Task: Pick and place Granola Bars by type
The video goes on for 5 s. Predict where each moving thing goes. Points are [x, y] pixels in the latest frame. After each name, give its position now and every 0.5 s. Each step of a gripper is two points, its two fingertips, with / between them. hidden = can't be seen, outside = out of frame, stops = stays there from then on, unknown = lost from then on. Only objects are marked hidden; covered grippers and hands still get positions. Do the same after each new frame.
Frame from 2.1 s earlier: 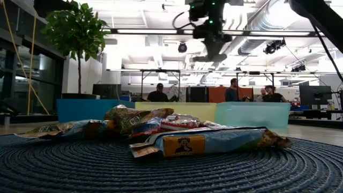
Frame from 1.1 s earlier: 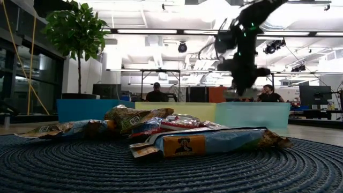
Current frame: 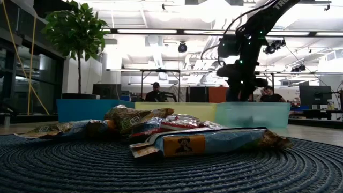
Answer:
brown and green granola bar: [129, 118] [129, 118] [129, 118] [129, 118] [129, 118] [129, 118] [129, 118] [129, 118] [129, 118] [129, 118] [123, 112]
robot's right gripper: [232, 103]/[238, 105] [195, 55]/[198, 61] outside/[179, 13] [187, 17]/[187, 31] [163, 24]/[168, 37] [131, 40]/[143, 52] [122, 49]/[132, 59] [111, 73]/[124, 81] [106, 86]/[126, 97] [107, 108]/[128, 116] [106, 118]/[124, 124]

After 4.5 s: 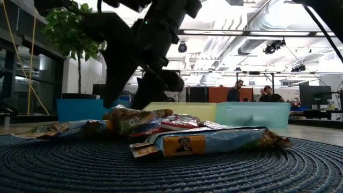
brown and green granola bar: [129, 118] [123, 112] [118, 105] [119, 87] [128, 51] [137, 16] [152, 38] [166, 60] [181, 81] [180, 89] [180, 97]
robot's right gripper: [107, 108]/[128, 116] [106, 118]/[124, 124] [101, 114]/[110, 118] [69, 87]/[78, 94] [56, 11]/[62, 22] [125, 14]/[128, 19] [154, 39]/[157, 41] [178, 61]/[182, 62] [175, 82]/[178, 82] [173, 96]/[177, 97] [172, 98]/[176, 99]

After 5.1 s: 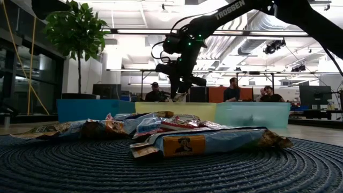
robot's right gripper: [172, 98]/[175, 99] [170, 97]/[174, 99] [163, 94]/[170, 97] [156, 64]/[161, 70] [157, 14]/[161, 23] outside outside outside [220, 31]/[210, 57] [204, 79]/[193, 96] [243, 122]/[214, 117]

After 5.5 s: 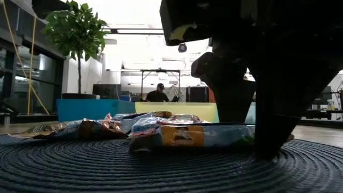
blue Quaker granola bar: [210, 138] [207, 138] [205, 138] [193, 133] [188, 150] [188, 150] [188, 150] [191, 150] [199, 151] [183, 118] [167, 85]
robot's right gripper: [263, 162]/[230, 147] [252, 161]/[229, 149] [249, 160]/[233, 152] [234, 111]/[221, 117] [169, 5]/[167, 39] [195, 58]/[180, 78] [199, 119]/[180, 126] [243, 165]/[215, 157] [240, 182]/[217, 170] [237, 182]/[225, 176] [213, 149]/[208, 149]

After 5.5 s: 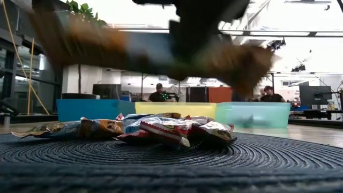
blue Quaker granola bar: [151, 52] hidden [155, 1] [146, 39] [160, 68] [180, 94] [192, 109] hidden hidden hidden hidden
robot's left gripper: [68, 6]/outside [69, 6]/outside [68, 8]/outside [67, 8]/outside [65, 13]/outside stops
robot's right gripper: [177, 54]/[175, 72] outside outside [126, 32]/[126, 36] [179, 83]/[181, 84] [187, 95]/[190, 96] [176, 92]/[180, 95] [152, 58]/[153, 66] [137, 45]/[136, 51] [142, 45]/[140, 54] [122, 48]/[122, 61]

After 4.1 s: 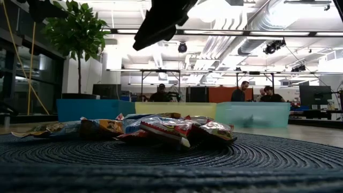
blue Quaker granola bar: [129, 126] [129, 126] [129, 126] [129, 126] [128, 126] [128, 126] [127, 127] [126, 127] [126, 118] [114, 78] [111, 22]
round dark blue woven placemat: [169, 163] [169, 163] [169, 163] [169, 163] [169, 163] [169, 163] [169, 163] [169, 163] [168, 159] stops
robot's right gripper: [136, 41]/[135, 47] [140, 45]/[138, 56] [120, 54]/[121, 65] [122, 85]/[122, 94] [122, 102]/[122, 106] [124, 124]/[125, 126] [125, 138]/[126, 139] [125, 140]/[126, 140] [126, 136]/[128, 138] [112, 89]/[115, 98] outside

